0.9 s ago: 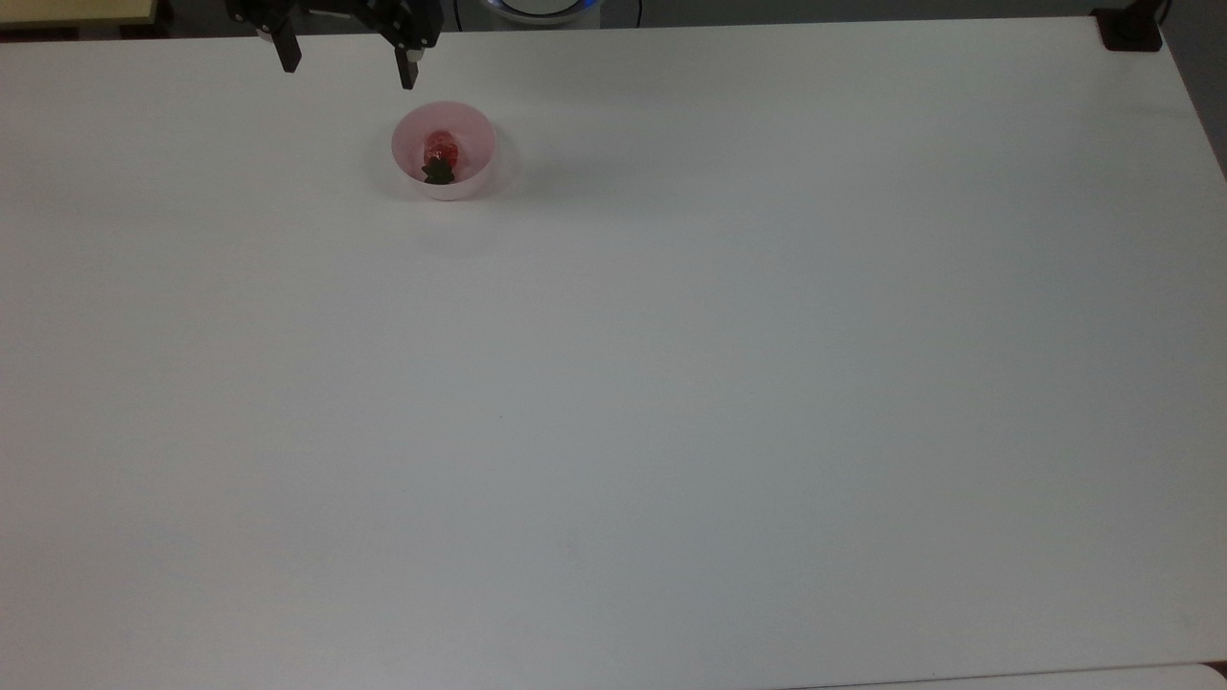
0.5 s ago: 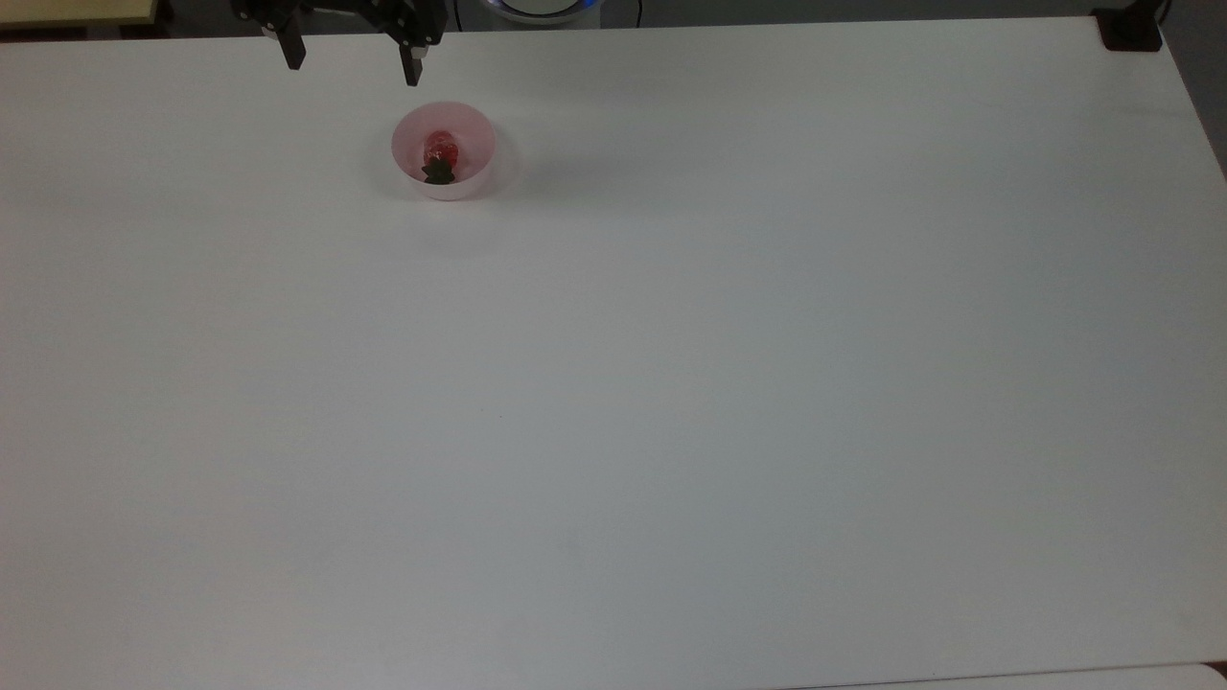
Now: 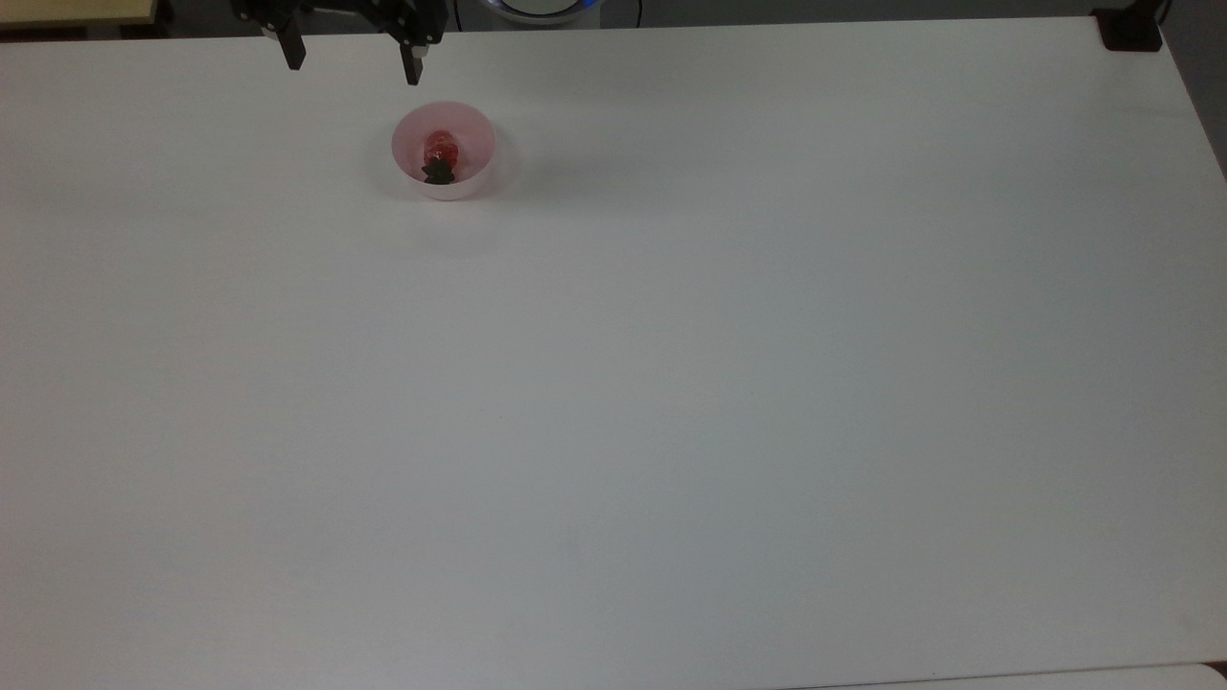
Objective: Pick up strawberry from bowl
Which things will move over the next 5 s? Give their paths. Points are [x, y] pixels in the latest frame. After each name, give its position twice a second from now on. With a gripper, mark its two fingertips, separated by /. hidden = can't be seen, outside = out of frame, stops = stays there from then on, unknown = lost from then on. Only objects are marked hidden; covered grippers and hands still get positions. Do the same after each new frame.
red strawberry: [441, 153] [441, 153] [441, 153] [441, 153] [441, 153] [441, 153] [440, 152] [421, 130] [356, 129] [266, 186] [246, 229]
gripper: [301, 63]/[409, 74] [320, 34]/[422, 21] [390, 87]/[451, 78] [417, 126]/[458, 122] [420, 148]/[461, 145] [424, 158]/[469, 156] [431, 160]/[463, 159] [411, 130]/[446, 129] [346, 127]/[382, 127] [262, 192]/[297, 193] [238, 238]/[273, 240]

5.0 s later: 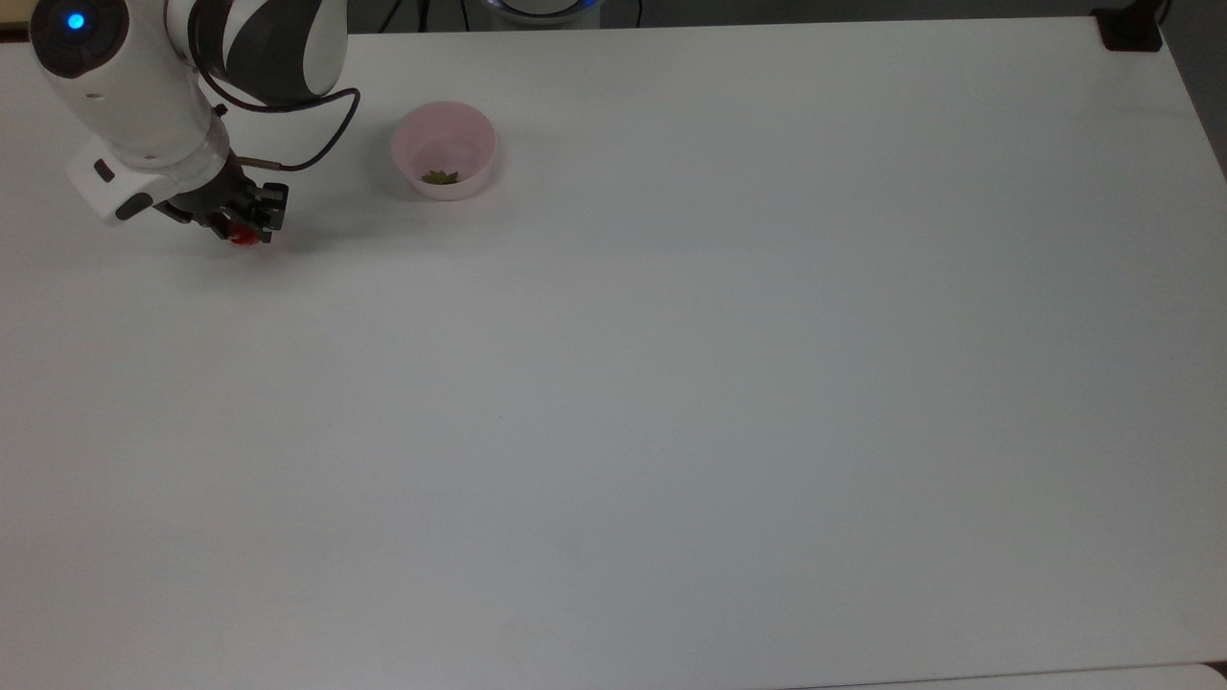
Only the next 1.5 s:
gripper: [237, 238]/[273, 240] [186, 218]/[268, 234] [213, 109]/[301, 138] [287, 22]/[385, 49]

